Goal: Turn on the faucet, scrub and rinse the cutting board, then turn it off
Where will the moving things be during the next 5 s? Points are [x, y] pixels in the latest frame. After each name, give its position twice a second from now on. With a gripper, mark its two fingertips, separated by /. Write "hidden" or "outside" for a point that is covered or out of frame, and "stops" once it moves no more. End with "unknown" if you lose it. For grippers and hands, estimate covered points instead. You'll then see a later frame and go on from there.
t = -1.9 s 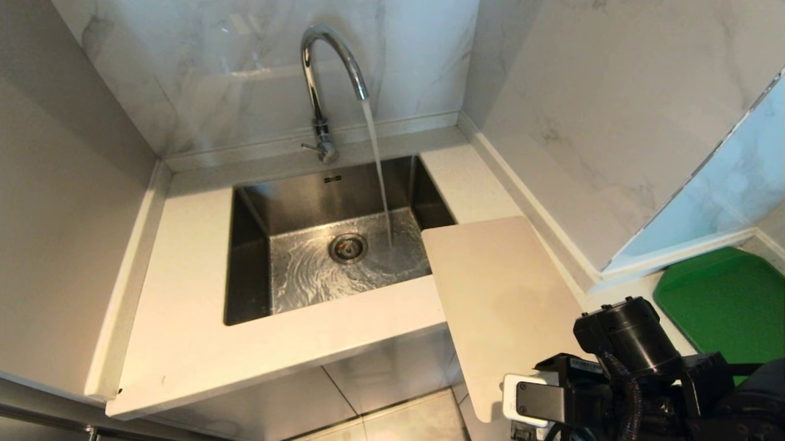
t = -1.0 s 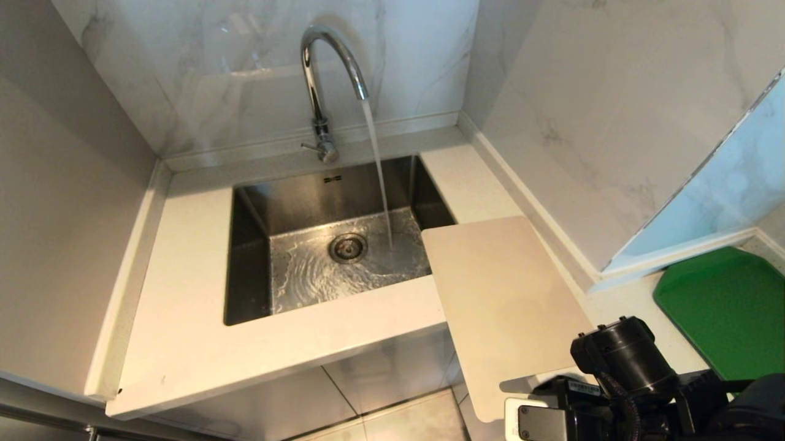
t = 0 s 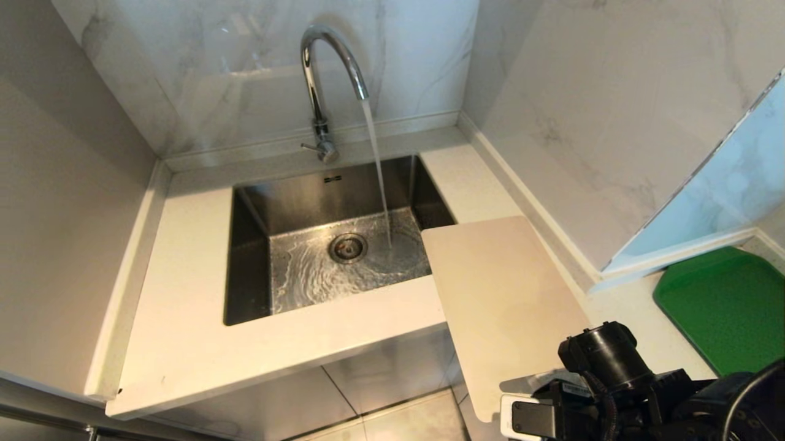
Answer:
robot's right gripper: outside/[541, 402] outside/[543, 403] outside/[537, 393] outside/[536, 397] outside/[533, 396] outside/[527, 392] outside/[522, 391] outside/[516, 391] outside/[514, 394] stops

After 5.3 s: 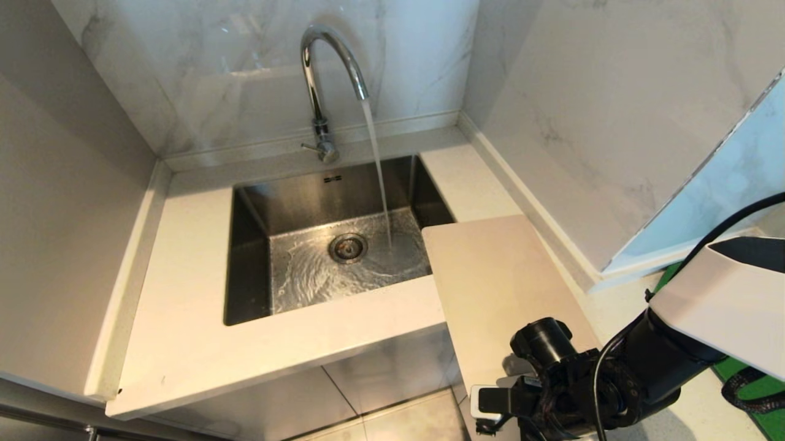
beige cutting board: [509, 306] [508, 305] [507, 304] [508, 308] [509, 312] [510, 314] [505, 298] [503, 287] [504, 275] [507, 262] [506, 247]
robot's right gripper: outside/[515, 402] outside/[512, 399] outside/[511, 397] outside/[509, 399] [512, 439]/[511, 419] [511, 435]/[510, 415] [506, 409]/[506, 391] [508, 384]/[508, 369] [522, 352]/[522, 341] [528, 319]/[527, 310] [533, 302]/[533, 294]

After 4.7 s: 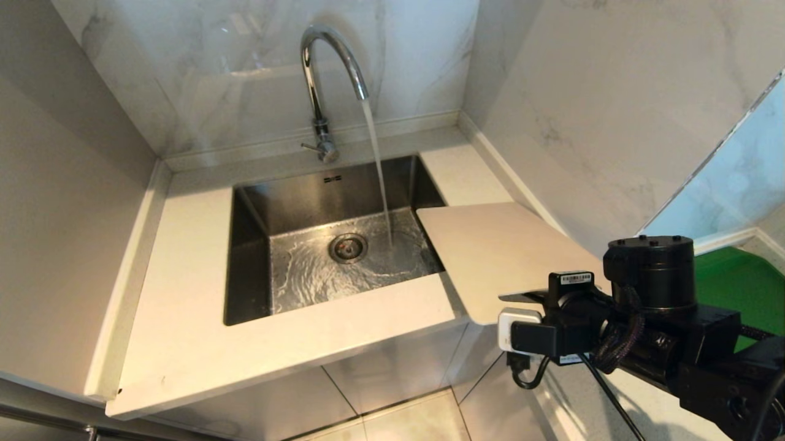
beige cutting board: [508, 255] [504, 240] [502, 217] [485, 202] [469, 196] [458, 206] [449, 221] [445, 235] [451, 247] [460, 254] [472, 253]
robot's right gripper: [530, 307]/[529, 299] [531, 293]/[531, 285] [534, 268]/[534, 260] [526, 255]/[525, 248] [519, 252]/[518, 245] [494, 251]/[493, 244] [499, 271]/[496, 264] [506, 259]/[502, 253] [512, 270]/[507, 265] [531, 270]/[526, 265] [545, 257]/[539, 252]

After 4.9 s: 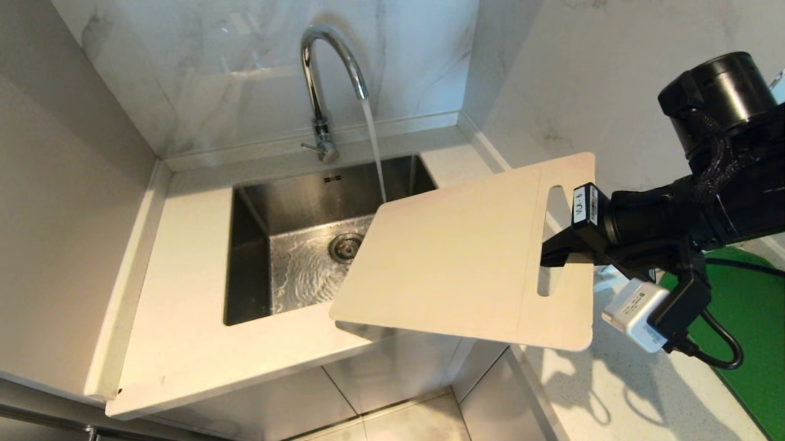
beige cutting board: [470, 255] [480, 247] [489, 239] [488, 241] [488, 241] [490, 241] [490, 243] [491, 246] stops
robot's right gripper: [543, 262]/[536, 257] [553, 250]/[546, 245] [560, 238]/[553, 233] [559, 242]/[553, 237] [562, 239]/[556, 234] [563, 239]/[557, 235] [563, 238]/[556, 234] [563, 243]/[557, 239] stops

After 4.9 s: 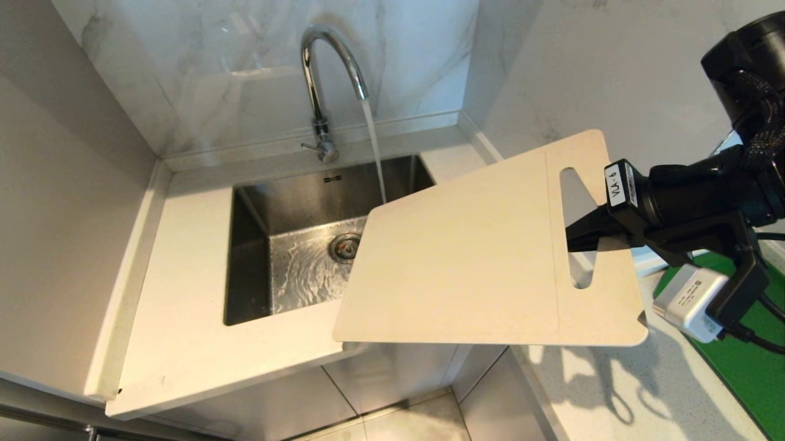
beige cutting board: [493, 250] [493, 251] [493, 251] [496, 252] [496, 259] [487, 267] [454, 271] [430, 275] [426, 254] [413, 250] [410, 244]
robot's right gripper: [565, 249]/[558, 244] [565, 249]/[559, 244] [565, 249]/[559, 244] [565, 249]/[559, 244] [566, 255]/[560, 250] [564, 259]/[558, 255] [535, 264]/[530, 260] [502, 260]/[497, 257] [490, 239]/[485, 237] [474, 232]/[468, 230] [469, 228]/[464, 226]

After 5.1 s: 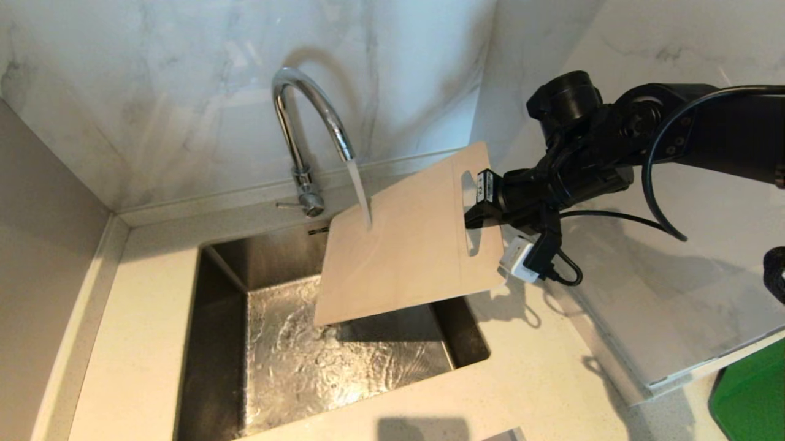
beige cutting board: [410, 243] [400, 222] [395, 228] [400, 259] [433, 290] [450, 279] [446, 269] [438, 277] [434, 294] [439, 307] [445, 306]
yellow and green sponge: hidden hidden hidden hidden hidden hidden [61, 202] [249, 217] [321, 206] [344, 200] [335, 213]
robot's left gripper: outside outside outside outside outside outside [70, 183]/[71, 183] [265, 215]/[267, 215] [325, 198]/[326, 198] [346, 198]/[347, 198] [331, 216]/[332, 215]
robot's right gripper: [467, 226]/[462, 224] [464, 211]/[459, 208] [455, 213]/[450, 210] [468, 237]/[463, 233] [512, 268]/[506, 264] [529, 264]/[524, 260] [527, 253]/[523, 249] [520, 259]/[516, 255] [519, 271]/[514, 267] [527, 279]/[523, 274] [532, 276]/[527, 271]

